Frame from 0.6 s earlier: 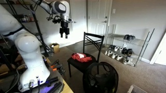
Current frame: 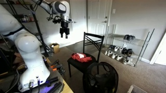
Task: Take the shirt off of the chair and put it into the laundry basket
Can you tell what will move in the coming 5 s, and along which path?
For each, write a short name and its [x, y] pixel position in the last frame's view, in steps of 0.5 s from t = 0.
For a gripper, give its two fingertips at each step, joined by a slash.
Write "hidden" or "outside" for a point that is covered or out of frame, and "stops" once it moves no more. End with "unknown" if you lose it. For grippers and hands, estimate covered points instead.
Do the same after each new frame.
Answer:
gripper: [66, 39]/[62, 38] [71, 41]/[66, 40] [76, 45]/[72, 43] [78, 47]/[74, 45] [78, 47]/[74, 45] [75, 50]/[72, 48] [73, 52]/[72, 49] [76, 53]/[77, 49] [76, 55]/[78, 52] [77, 55]/[79, 52] [78, 56]/[80, 54]

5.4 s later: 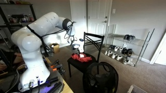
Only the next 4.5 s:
red and white shirt: [81, 58] [81, 56] [81, 53] [87, 49] [92, 49] [93, 52] [96, 56] [99, 57] [99, 64] [97, 77]
gripper: [79, 56]/[79, 55] [78, 52]/[78, 52] [80, 46]/[80, 46] [88, 39]/[88, 39] [93, 39]/[93, 39] [93, 42]/[94, 42] [97, 45]/[97, 45] [99, 44]/[100, 44] [99, 44]/[101, 43] [95, 45]/[99, 41]

